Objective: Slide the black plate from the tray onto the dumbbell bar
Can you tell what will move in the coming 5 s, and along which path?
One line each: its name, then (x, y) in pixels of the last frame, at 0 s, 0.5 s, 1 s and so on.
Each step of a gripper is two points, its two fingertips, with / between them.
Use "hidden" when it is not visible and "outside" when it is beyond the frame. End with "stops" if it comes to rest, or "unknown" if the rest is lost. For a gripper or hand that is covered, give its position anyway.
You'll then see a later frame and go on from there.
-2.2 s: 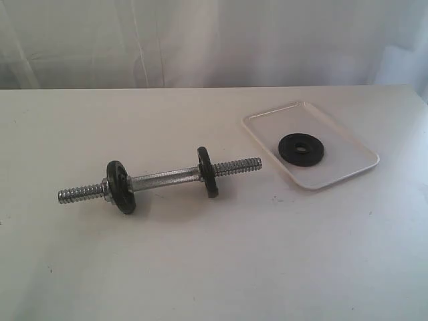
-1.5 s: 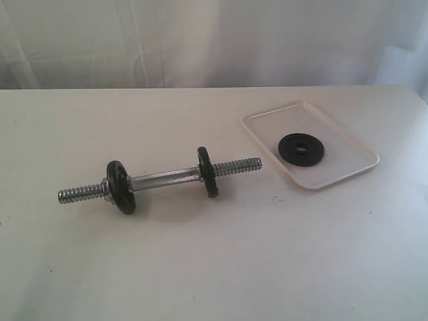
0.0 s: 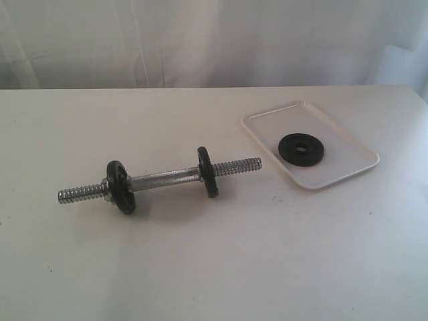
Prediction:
robot's left gripper: outside outside outside outside/(13, 149) (28, 134)/(48, 132) (56, 141)/(74, 139) (88, 124)/(105, 122) (142, 147)/(158, 155) (151, 162)/(165, 171) (182, 168)/(192, 184) (185, 184)/(194, 200)

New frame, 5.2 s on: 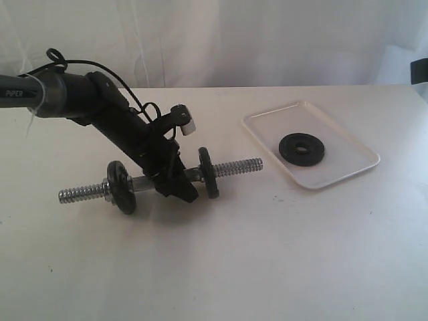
chrome dumbbell bar with plates: (163, 180) (167, 178) (163, 180) (164, 177) (168, 176) (171, 180) (167, 171) (168, 167) stops
robot's left gripper: (188, 186)/(197, 202) (191, 186)/(199, 200) (185, 185)/(191, 204) (187, 188)/(189, 205) (191, 188)/(194, 202) (197, 189)/(200, 202) (197, 174)/(201, 185) (198, 172)/(201, 182) (200, 167)/(203, 176) stops
robot's right gripper: outside outside outside outside outside outside outside outside (414, 113)/(414, 113) (351, 110)/(407, 103) (313, 102)/(358, 101)

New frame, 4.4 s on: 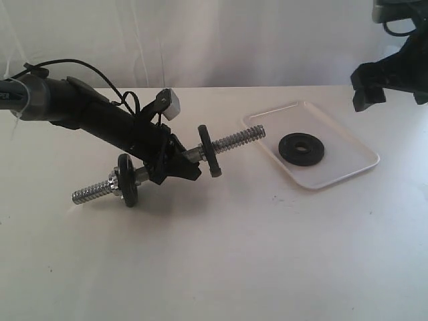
black weight plate: (301, 149) (301, 149) (301, 149) (301, 149) (301, 149) (301, 149) (301, 149) (302, 151) (303, 152) (304, 147) (307, 132)
chrome dumbbell bar with plates: (169, 165) (169, 165) (167, 167) (163, 172) stops
robot's left gripper: (200, 167)/(203, 177) (200, 167)/(203, 177) (198, 171)/(200, 181) (193, 177)/(195, 188) stops
robot's right gripper: (359, 106)/(415, 99) (321, 109)/(369, 106) (308, 116)/(348, 111) (282, 130)/(317, 118) (280, 149)/(318, 131) (276, 158)/(313, 140) (281, 163)/(321, 147) (282, 165)/(322, 149) (284, 163)/(321, 149) (280, 155)/(319, 143) (283, 130)/(322, 133)

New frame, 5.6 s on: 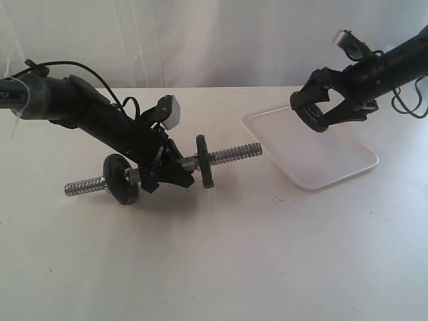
black weight plate: (310, 114) (308, 119) (306, 125) (300, 132) (293, 138) (278, 140) (265, 145) (262, 151) (257, 154) (253, 151) (249, 146)
robot's right gripper: (292, 107)/(321, 122) (295, 105)/(319, 123) (292, 118)/(316, 139) (289, 122)/(310, 148) (287, 126)/(309, 154) (260, 130)/(282, 155) (250, 134)/(272, 160) (247, 139)/(270, 165) (239, 143)/(263, 168) (237, 146)/(260, 173) (235, 132)/(256, 158)

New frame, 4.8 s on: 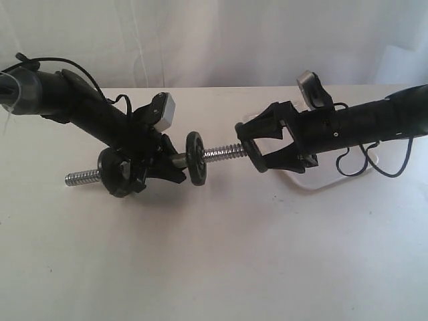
black weight plate: (251, 148) (245, 144) (239, 140) (233, 136) (220, 138) (213, 139) (213, 139) (211, 140) (209, 141) (210, 143) (208, 166)
chrome dumbbell bar with plates: (158, 165) (160, 162) (162, 159) (165, 156) (165, 156) (165, 156) (165, 156) (165, 156) (165, 156) (166, 157) (162, 169)
robot's left gripper: (188, 170)/(187, 183) (189, 165)/(189, 178) (195, 156)/(196, 169) (195, 156)/(196, 170) (196, 154)/(197, 168) (196, 154)/(197, 168) (195, 154)/(197, 168) (195, 154)/(197, 168) (195, 154)/(197, 167) (198, 153)/(200, 166) (202, 156)/(203, 169)
robot's right gripper: (235, 135)/(256, 162) (235, 129)/(255, 155) (234, 117)/(252, 143) (218, 126)/(240, 147) (200, 129)/(226, 145) (194, 132)/(222, 146) (194, 132)/(221, 146) (193, 132)/(222, 146) (191, 125)/(222, 141) (197, 121)/(226, 138) (206, 135)/(236, 149)

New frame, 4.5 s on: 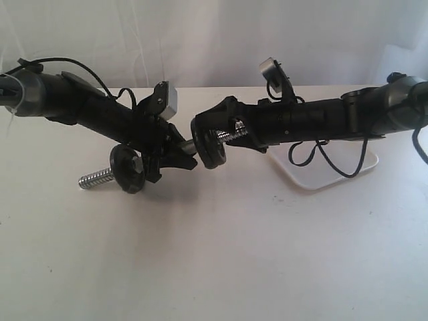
black weight plate: (211, 141) (208, 165) (205, 185) (205, 184) (206, 183) (206, 183) (206, 183) (206, 181) (207, 180) (216, 162) (220, 132)
chrome dumbbell bar with plates: (167, 156) (162, 168) (158, 178) (158, 178) (158, 177) (158, 177) (158, 177) (159, 176) (159, 175) (167, 160) (174, 132)
robot's left gripper: (197, 153)/(199, 166) (202, 155)/(204, 168) (186, 185)/(182, 199) (186, 184)/(183, 199) (186, 184)/(183, 198) (186, 183)/(183, 198) (186, 183)/(183, 198) (186, 183)/(183, 198) (187, 181)/(184, 196) (212, 122)/(217, 141) (187, 118)/(202, 136)
robot's right gripper: (196, 122)/(225, 139) (205, 134)/(235, 148) (211, 135)/(242, 148) (231, 109)/(265, 119) (244, 100)/(280, 107) (292, 111)/(292, 111) (297, 112)/(297, 112) (297, 112)/(297, 112) stops

